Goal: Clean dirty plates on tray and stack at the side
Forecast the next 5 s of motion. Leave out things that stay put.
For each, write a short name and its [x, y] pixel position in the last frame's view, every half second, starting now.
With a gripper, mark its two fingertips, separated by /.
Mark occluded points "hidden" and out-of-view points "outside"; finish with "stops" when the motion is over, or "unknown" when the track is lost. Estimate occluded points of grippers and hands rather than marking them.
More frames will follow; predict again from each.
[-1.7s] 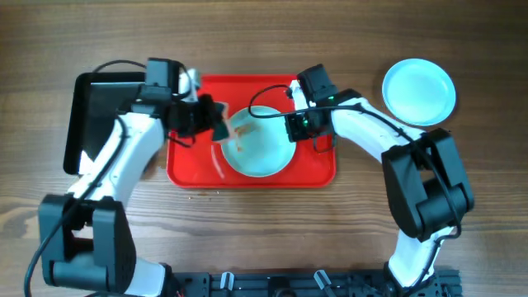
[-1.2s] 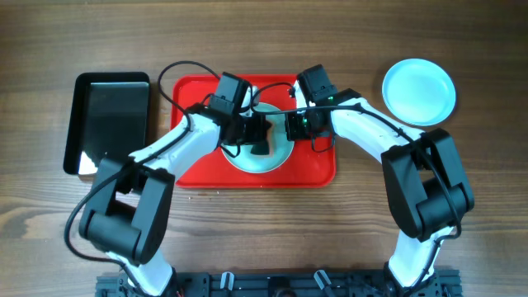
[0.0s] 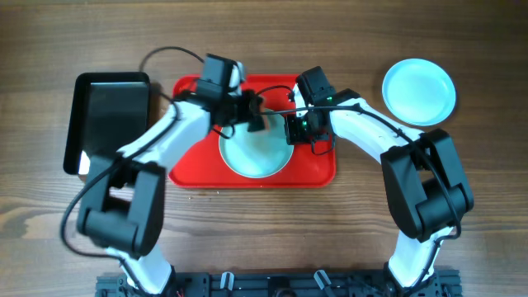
pale green plate: [257, 144] [254, 141] [251, 138] [252, 139] [256, 141] [255, 141] [252, 135] [253, 133] [266, 129] [278, 107] [277, 115]
green and pink sponge: [257, 115] [251, 118] [244, 121] [238, 125] [247, 128] [240, 132] [233, 130] [224, 106] [211, 105] [212, 116] [214, 115]
robot's left gripper: [260, 109]/[260, 109] [263, 122]/[264, 122] [243, 112]/[243, 112] [207, 114]/[207, 114] [244, 116]/[244, 116] [249, 138]/[249, 138] [224, 125]/[224, 125] [217, 86]/[217, 86] [199, 70]/[199, 70] [202, 106]/[202, 106] [202, 106]/[202, 106]
robot's right gripper: [290, 138]/[290, 138] [290, 138]/[291, 138] [289, 137]/[289, 137] [290, 138]/[291, 138] [291, 138]/[291, 138] [292, 139]/[292, 139] [287, 139]/[288, 139] [289, 137]/[289, 137] [294, 140]/[294, 140] [329, 69]/[330, 69] [311, 58]/[311, 58]

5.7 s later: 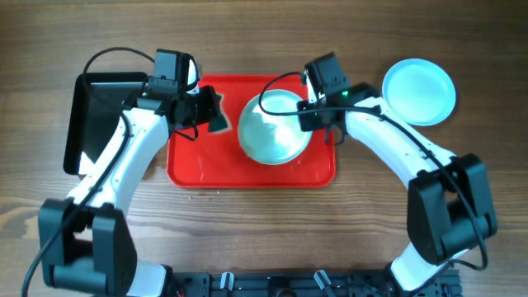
pale green plate: [275, 127] [253, 140] [252, 139] [249, 139] [248, 143] [251, 139] [270, 104] [299, 68] [277, 127] [263, 134] [258, 138]
green and pink sponge: [218, 114] [260, 131] [255, 139] [226, 125] [231, 135] [232, 142] [216, 133] [205, 126] [219, 120] [219, 130] [220, 137]
robot's left gripper: [217, 107]/[217, 107] [264, 127]/[264, 127] [253, 132]/[254, 132] [217, 117]/[217, 117] [253, 122]/[253, 122] [217, 139]/[217, 139] [184, 95]/[184, 95] [203, 117]/[203, 117] [219, 114]/[219, 114] [228, 123]/[228, 123] [219, 128]/[219, 128]
robot's right gripper: [307, 116]/[308, 116] [287, 134]/[287, 134] [286, 135]/[287, 135] [284, 135]/[284, 135] [285, 136]/[285, 136] [282, 137]/[282, 137] [286, 134]/[286, 134] [328, 52]/[328, 52] [304, 103]/[304, 103] [293, 127]/[294, 127] [292, 127]/[293, 127]

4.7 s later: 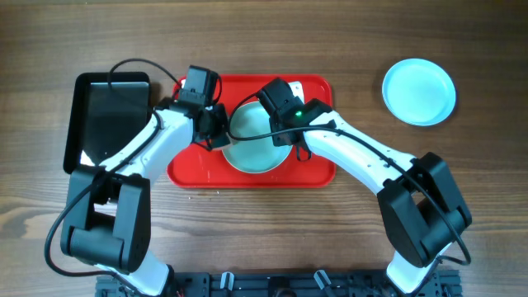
pale green plate: [257, 137] [259, 139] [256, 137] [255, 137] [254, 135] [256, 132] [270, 122] [315, 79] [318, 79] [358, 80] [410, 89]
green and pink sponge: [219, 134] [221, 139] [214, 117] [221, 121] [227, 132] [215, 112] [184, 110] [199, 126] [202, 130] stops
robot's left gripper: [218, 125]/[219, 125] [221, 130]/[221, 130] [201, 93]/[202, 93] [236, 118]/[236, 118] [224, 121]/[225, 121] [223, 92]/[223, 92] [186, 113]/[186, 113] [200, 122]/[201, 122] stops
robot's right gripper: [292, 127]/[293, 127] [293, 127]/[293, 127] [291, 127]/[292, 127] [291, 127]/[291, 127] [290, 127]/[291, 127] [291, 128]/[291, 128] [305, 97]/[305, 97] [342, 47]/[342, 47] [322, 55]/[322, 55] [388, 69]/[388, 69] [478, 82]/[478, 83]

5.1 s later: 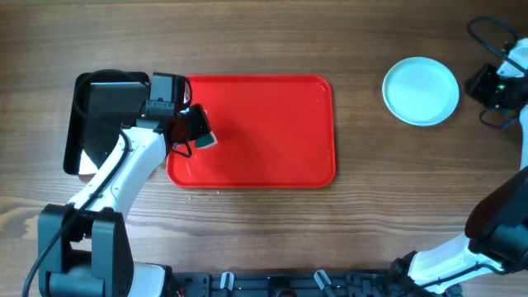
green and pink sponge: [202, 130] [205, 124] [125, 93] [117, 113] [110, 130] stops
robot's left gripper: [200, 123]/[200, 123] [203, 119]/[203, 119] [113, 92]/[115, 91] [88, 130]/[119, 107] [87, 122]/[121, 98] [87, 122]/[121, 98] [87, 122]/[121, 98] [87, 122]/[121, 98] [87, 122]/[121, 98] [87, 122]/[121, 98] [131, 143]/[169, 129]
robot's right gripper: [467, 78]/[467, 78] [350, 71]/[366, 75] [329, 71]/[357, 87] [324, 82]/[352, 95] [304, 147]/[346, 140] [347, 175]/[397, 173] [363, 151]/[412, 132] [372, 151]/[419, 139] [392, 147]/[435, 152] stops

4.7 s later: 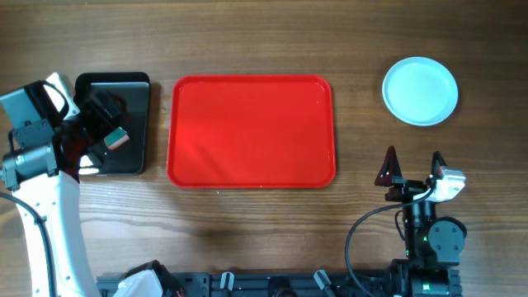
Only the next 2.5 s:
robot's left gripper: [87, 127]/[122, 102] [146, 167]/[184, 158] [151, 159]/[189, 158] [138, 161]/[178, 157] stops

